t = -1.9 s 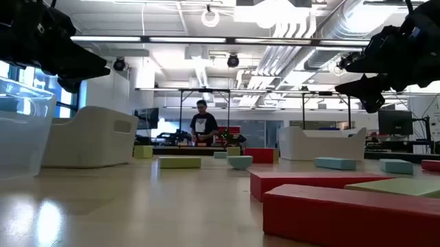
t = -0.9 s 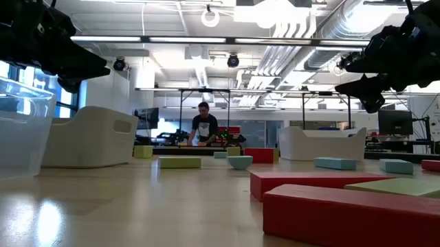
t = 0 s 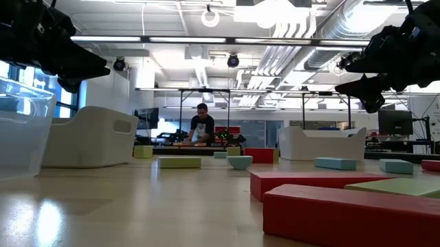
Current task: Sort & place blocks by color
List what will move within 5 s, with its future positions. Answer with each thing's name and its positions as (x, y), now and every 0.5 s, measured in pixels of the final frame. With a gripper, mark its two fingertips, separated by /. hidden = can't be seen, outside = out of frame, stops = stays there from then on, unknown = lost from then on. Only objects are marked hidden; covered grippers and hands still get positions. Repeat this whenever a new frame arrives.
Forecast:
robot's right gripper: (345, 71)/(335, 89) (345, 71)/(335, 89) (345, 71)/(335, 89) (342, 72)/(334, 90) (334, 75)/(331, 93) (332, 41)/(326, 62) (331, 15)/(327, 38) (335, 26)/(341, 48) (344, 65)/(365, 80) (369, 93)/(400, 102) (423, 106)/outside

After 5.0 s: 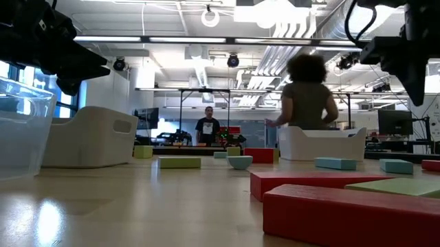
small red block: (435, 166) (435, 166) (435, 166) (436, 166) (433, 159) (398, 125) (352, 93) (316, 69) (314, 92) (313, 106) hidden
robot's left gripper: (110, 72)/(107, 64) (110, 72)/(107, 64) (110, 72)/(107, 64) (110, 72)/(107, 64) (110, 73)/(107, 64) (113, 59)/(110, 50) (113, 57)/(110, 48) (114, 63)/(115, 53) stops
robot's right gripper: (423, 106)/outside (436, 132)/outside outside outside outside (380, 122)/(391, 125) (325, 78)/(331, 82) (310, 71)/(316, 73) (312, 86)/(317, 88) (311, 127)/(316, 128) (317, 146)/(322, 146)

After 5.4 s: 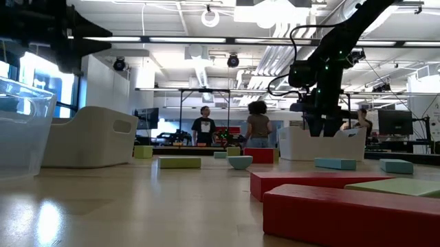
robot's left gripper: (113, 44)/(113, 36) (115, 24)/(118, 18) (143, 36)/(146, 33) (141, 74)/(144, 74) (125, 94)/(131, 93) (118, 120)/(122, 121) (107, 137)/(110, 139) (110, 144)/(111, 146) (107, 151)/(108, 154) (108, 154)/(108, 157) (108, 154)/(108, 156)
robot's right gripper: (314, 145)/(324, 146) (296, 126)/(306, 128) (277, 92)/(286, 95) (275, 81)/(283, 85) (275, 82)/(284, 85) (275, 82)/(284, 85) (275, 82)/(283, 85) (275, 82)/(283, 85) (275, 82)/(283, 85) (273, 81)/(281, 84) (270, 79)/(279, 83)

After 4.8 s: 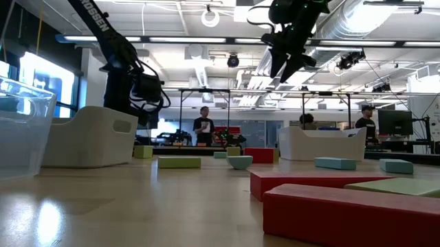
pale teal block: hidden hidden hidden (95, 103) (70, 97) hidden hidden hidden hidden hidden hidden
robot's left gripper: (108, 154)/(108, 156) (109, 151)/(109, 152) (101, 135)/(102, 135) (95, 98)/(95, 93) (61, 92)/(55, 85) (57, 115)/(50, 110) (64, 134)/(50, 130) (75, 127)/(58, 121) (90, 97)/(80, 87) (85, 75)/(83, 61) (62, 65)/(58, 46)
robot's right gripper: (271, 80)/(280, 84) (270, 79)/(278, 83) (269, 78)/(277, 82) (268, 77)/(276, 82) (264, 74)/(273, 80) (261, 69)/(269, 76) (260, 60)/(268, 69) (263, 33)/(271, 48) outside/(287, 14) outside outside/(355, 40)

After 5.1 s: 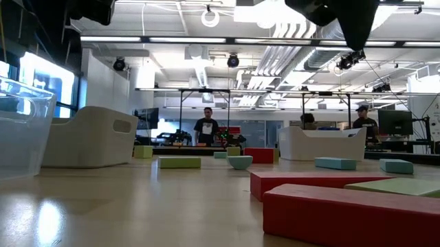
flat green block: (402, 189) (402, 189) (402, 189) (399, 189) (390, 189) (330, 139) (265, 88) (222, 61) (201, 50) (205, 58) (205, 59)
long red block: (322, 187) (322, 187) (318, 186) (313, 186) (313, 186) (309, 186) stops
robot's left gripper: (60, 64)/(55, 44) (64, 66)/(60, 48) (65, 67)/(61, 49) (65, 67)/(61, 49) (65, 67)/(61, 49) (64, 67)/(63, 49) (107, 52)/(114, 29) (167, 37)/(175, 15) (180, 56)/(189, 39) (194, 66)/(203, 49) (198, 65)/(206, 50)
robot's right gripper: outside/(359, 48) outside/(367, 116) outside/(376, 173) outside/(393, 205) (439, 215)/(397, 205) (357, 144)/(339, 144) (260, 83)/(258, 85) (228, 65)/(230, 66) (201, 54)/(205, 55) (205, 62)/(209, 62) (205, 62)/(209, 62)

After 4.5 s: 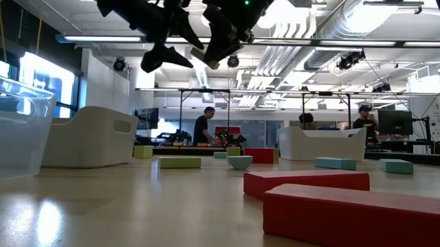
flat green block: (205, 58) (205, 59) (205, 60) (195, 66) (141, 51) hidden hidden hidden hidden hidden hidden
long red block: (307, 185) (307, 185) (307, 185) (307, 185) (307, 185) (307, 185) (307, 185) (307, 185) (307, 185) (307, 185) (295, 181)
robot's left gripper: (194, 66)/(203, 49) (198, 65)/(206, 50) (202, 59)/(203, 56) (190, 64)/(192, 62) (137, 51)/(137, 48) (47, 32)/(44, 27) outside outside outside outside outside
robot's right gripper: (205, 62)/(209, 62) (205, 62)/(209, 62) (206, 63)/(209, 63) (202, 61)/(208, 63) (209, 65)/(216, 71) (207, 61)/(215, 69) (210, 37)/(216, 53) (225, 15)/(227, 37) (280, 5)/(268, 32) (327, 97)/(290, 108) (351, 188)/(308, 179)

